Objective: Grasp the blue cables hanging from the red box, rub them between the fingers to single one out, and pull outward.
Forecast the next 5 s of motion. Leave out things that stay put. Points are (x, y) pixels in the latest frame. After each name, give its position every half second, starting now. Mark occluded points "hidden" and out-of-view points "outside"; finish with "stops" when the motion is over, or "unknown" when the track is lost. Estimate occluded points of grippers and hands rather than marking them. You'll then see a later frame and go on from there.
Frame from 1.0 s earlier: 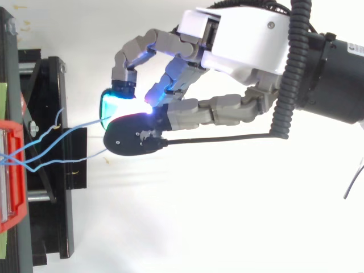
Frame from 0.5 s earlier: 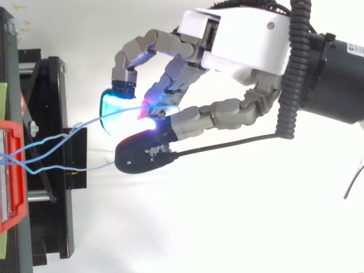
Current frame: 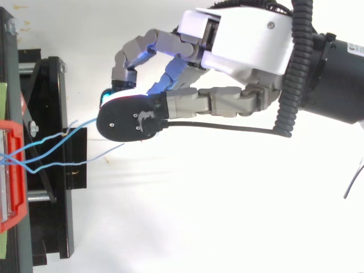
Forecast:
long blue cable: (83, 125) (84, 126) (84, 126) (84, 126) (87, 133) (87, 138) stops
robot's hand: (153, 131) (155, 133) (153, 133) (153, 133) (159, 136) (158, 144) stops

